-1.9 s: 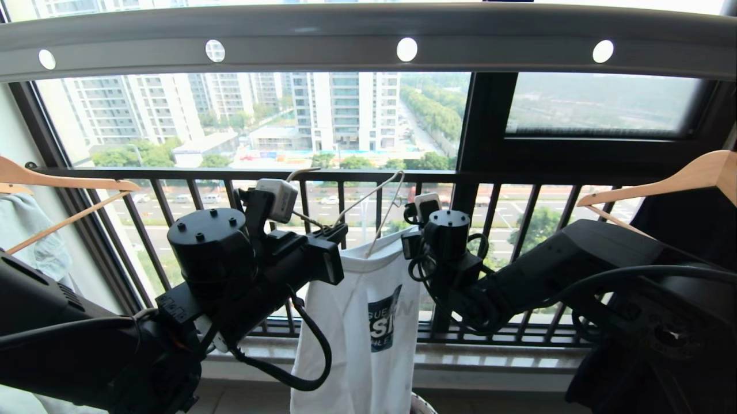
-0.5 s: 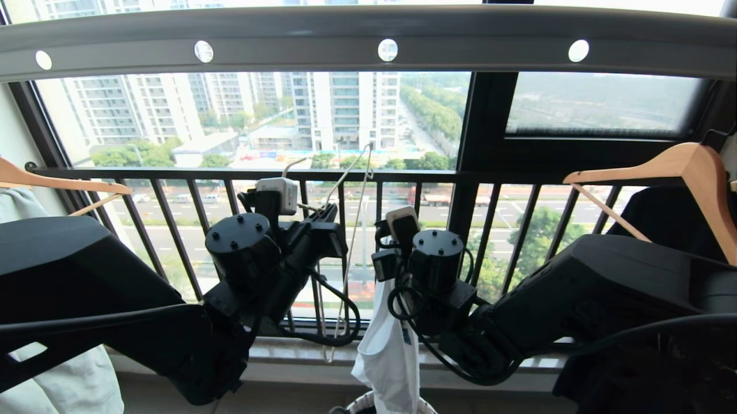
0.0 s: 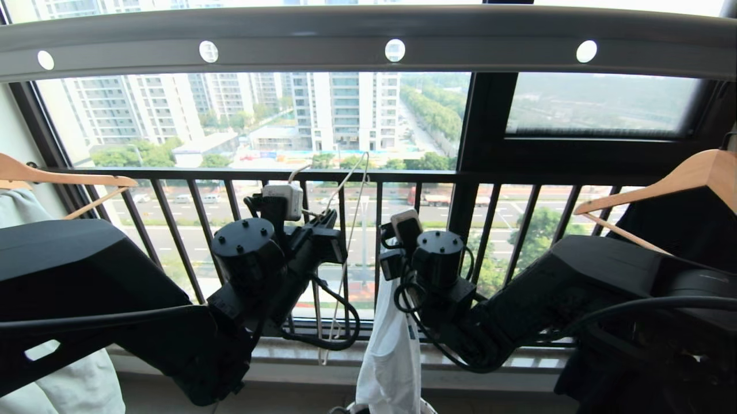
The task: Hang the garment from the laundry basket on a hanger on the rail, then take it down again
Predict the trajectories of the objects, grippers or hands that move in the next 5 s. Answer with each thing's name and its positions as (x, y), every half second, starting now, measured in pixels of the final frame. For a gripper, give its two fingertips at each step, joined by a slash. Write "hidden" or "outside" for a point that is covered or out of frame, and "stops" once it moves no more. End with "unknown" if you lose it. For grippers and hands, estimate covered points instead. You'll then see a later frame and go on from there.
white printed T-shirt: (390, 354) (391, 360) (393, 366) (392, 369) (388, 371) (383, 372) (383, 373) (384, 373) (380, 381) (362, 407) (362, 407)
beige wire hanger: (337, 248) (333, 258) (330, 263) (330, 262) (329, 261) (329, 260) (327, 257) (324, 254) stops
robot's left gripper: (331, 210)/(335, 210) (330, 221)/(334, 221) (329, 224)/(332, 224) (328, 223)/(332, 223) (327, 221)/(330, 221) (327, 220)/(330, 221) (325, 217)/(328, 218) (323, 214)/(326, 214) (320, 212)/(323, 213) (315, 209)/(318, 209) (317, 215)/(320, 215)
robot's right gripper: (399, 235)/(400, 234) (402, 246)/(403, 245) (400, 263)/(401, 262) (399, 276)/(399, 275) (387, 286)/(408, 274) (383, 303)/(413, 281) (389, 305)/(422, 281) (389, 317)/(415, 284) (385, 319)/(407, 284) (388, 312)/(409, 280) (405, 331)/(437, 304)

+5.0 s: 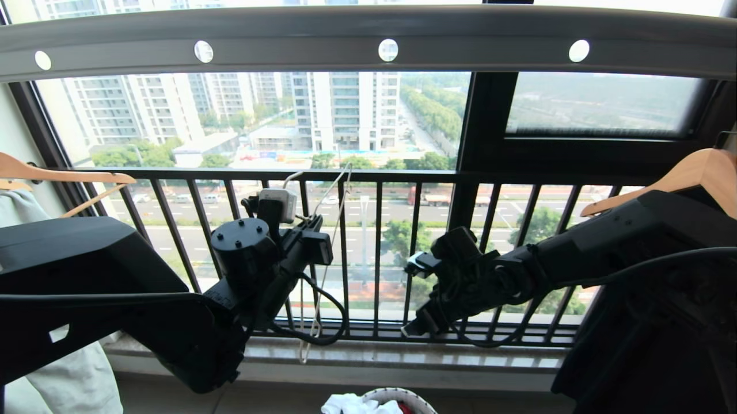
beige wire hanger: (319, 254) (314, 281) (271, 317) (217, 328) (186, 328) (155, 328) (132, 299) (134, 247) (151, 215) (163, 202) (177, 193)
robot's left gripper: (317, 215)/(320, 215) (320, 235)/(324, 236) (294, 265)/(297, 266) (231, 279)/(235, 281) (190, 267)/(195, 268) (159, 288)/(164, 290) (139, 252)/(144, 253) (156, 182)/(161, 183) (210, 147)/(215, 148) (211, 147)/(216, 147) (220, 146)/(225, 147)
robot's right gripper: (405, 331)/(437, 304) (408, 303)/(447, 278) (404, 306)/(445, 279) (401, 309)/(443, 279) (396, 300)/(439, 269) (395, 299)/(418, 280) (408, 287)/(409, 286) stops

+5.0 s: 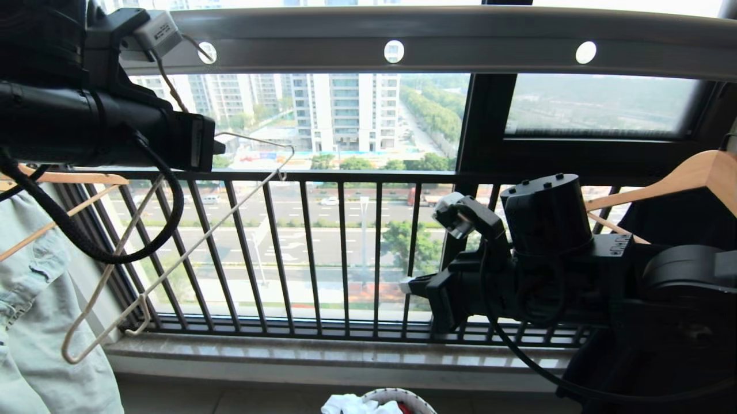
beige wire hanger: (177, 193) (186, 191) (197, 193) (217, 193) (188, 193) (190, 187) (211, 187) (199, 186) (191, 193) (213, 194) (225, 195)
robot's left gripper: (220, 146)/(225, 147) (222, 147)/(227, 148) (233, 157)/(237, 157) (224, 158)/(244, 162) (192, 139)/(243, 148) (59, 129)/(140, 137) outside/(25, 215) outside outside outside outside
robot's right gripper: (406, 287)/(406, 287) (404, 289)/(405, 288) (403, 288)/(404, 288) (403, 290)/(404, 290) (404, 291)/(404, 290) (404, 291)/(405, 290) (420, 294)/(421, 293) (517, 264)/(518, 263) (719, 288)/(720, 288) outside outside

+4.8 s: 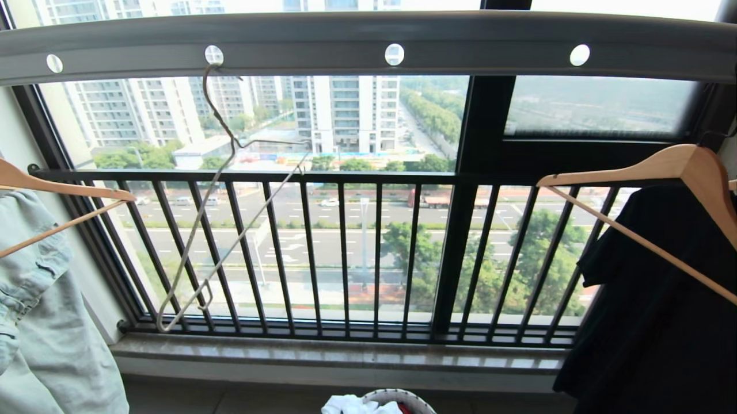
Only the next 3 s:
beige wire hanger: (227, 194) (221, 195) (215, 195) (219, 198) (222, 201) (231, 201) (259, 191)

